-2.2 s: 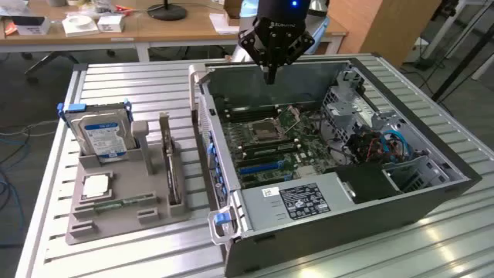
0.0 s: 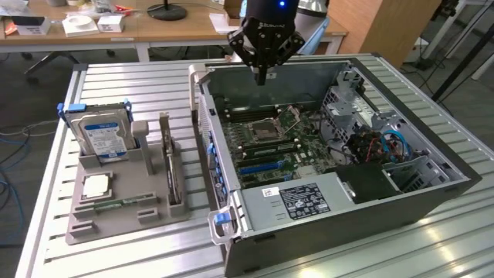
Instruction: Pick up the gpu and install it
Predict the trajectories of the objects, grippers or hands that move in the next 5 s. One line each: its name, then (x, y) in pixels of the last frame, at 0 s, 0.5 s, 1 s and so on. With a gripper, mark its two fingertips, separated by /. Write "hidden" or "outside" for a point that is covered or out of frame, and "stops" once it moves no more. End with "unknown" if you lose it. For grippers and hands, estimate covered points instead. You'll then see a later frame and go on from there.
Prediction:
gripper: (259, 83)/(259, 83) (248, 85)/(248, 85) (236, 86)/(236, 86) (225, 88)/(224, 88) (213, 89)/(213, 89) (202, 91)/(202, 91) (192, 92)/(192, 92) (183, 94)/(183, 94) (176, 95)/(176, 95) stops

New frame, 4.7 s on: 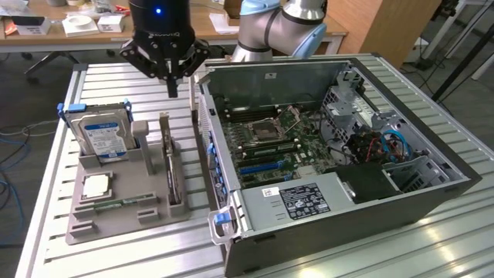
gripper: (174, 96)/(173, 96) (173, 98)/(173, 99) (171, 103)/(171, 103) (169, 108)/(169, 108) (167, 113)/(167, 113) (167, 113)/(167, 113) (167, 113)/(167, 113) (173, 113)/(160, 114) (175, 114)/(158, 115) (176, 118)/(159, 119) (176, 122)/(160, 123)

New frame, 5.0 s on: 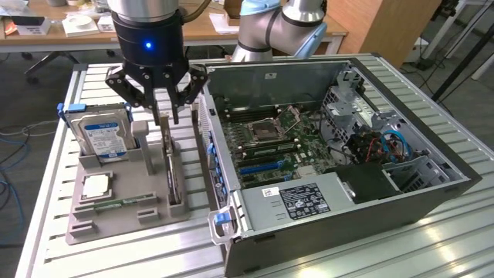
gripper: (176, 122)/(160, 123) (176, 122)/(160, 123) (176, 125)/(160, 126) (177, 128)/(161, 130) (177, 132)/(162, 133) (178, 136)/(162, 137) (178, 137)/(163, 139) (178, 137)/(163, 139) (180, 137)/(160, 139) (180, 139)/(161, 141) (181, 142)/(161, 144)

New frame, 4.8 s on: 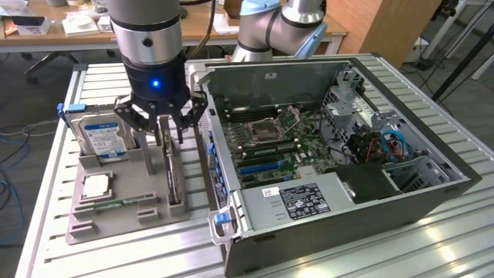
gripper: (180, 141)/(161, 143) (181, 144)/(162, 146) (181, 147)/(162, 149) (181, 148)/(162, 150) (179, 149)/(160, 151) (178, 150)/(159, 152) (178, 153)/(160, 155) (179, 156)/(160, 158) (179, 159)/(161, 161) stops

